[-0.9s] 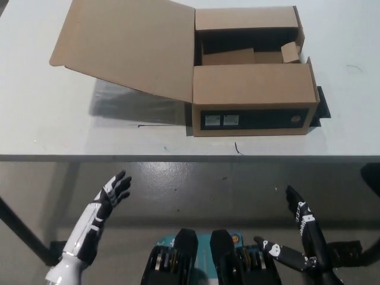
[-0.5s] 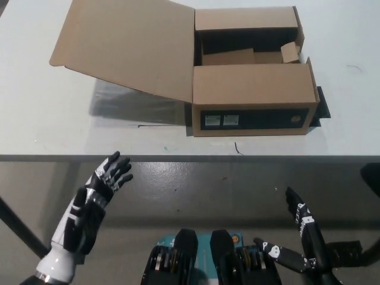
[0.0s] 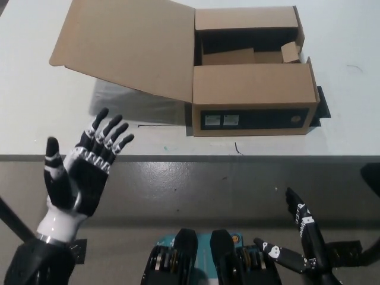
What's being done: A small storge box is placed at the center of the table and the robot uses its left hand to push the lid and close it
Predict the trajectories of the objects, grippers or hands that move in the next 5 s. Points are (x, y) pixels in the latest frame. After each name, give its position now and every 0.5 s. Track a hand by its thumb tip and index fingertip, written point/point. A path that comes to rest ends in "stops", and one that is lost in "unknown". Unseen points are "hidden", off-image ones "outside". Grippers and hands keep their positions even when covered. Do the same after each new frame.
brown cardboard box lid: (129, 42) (129, 42) (129, 42) (128, 39) (128, 43) (129, 46) (128, 44) (128, 43) (128, 42) (128, 42) (172, 33)
left robot hand: (52, 138)/(106, 109) (35, 109)/(101, 87) (45, 107)/(110, 88) (55, 93)/(118, 78) (74, 103)/(133, 92) (99, 135)/(155, 129) (100, 132)/(157, 129) (86, 116)/(142, 113) (71, 95)/(124, 95) (63, 64)/(114, 64) (96, 13)/(148, 13)
right robot hand: (254, 240)/(289, 188) (254, 238)/(288, 186) (255, 234)/(291, 181) (256, 231)/(292, 178) (256, 227)/(293, 174) (257, 225)/(294, 170) (258, 226)/(295, 172) (258, 227)/(296, 173) (257, 226)/(295, 174) (255, 230)/(292, 178) (253, 232)/(290, 180)

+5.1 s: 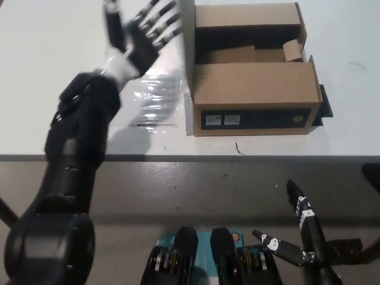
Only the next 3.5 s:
brown cardboard box lid: (187, 30) (257, 31) (259, 43) (261, 44) stops
left robot hand: (107, 0)/(159, 0) (242, 0)/(271, 6) (275, 48)/(294, 65) (229, 77)/(260, 91) (200, 114)/(247, 117) (154, 203)/(199, 189) (129, 198)/(150, 185) (116, 195)/(130, 178)
right robot hand: (253, 232)/(289, 180) (248, 233)/(282, 179) (244, 243)/(275, 182) (242, 242)/(272, 182) (241, 237)/(271, 180) (240, 236)/(271, 179) (240, 236)/(270, 179) (239, 233)/(270, 176)

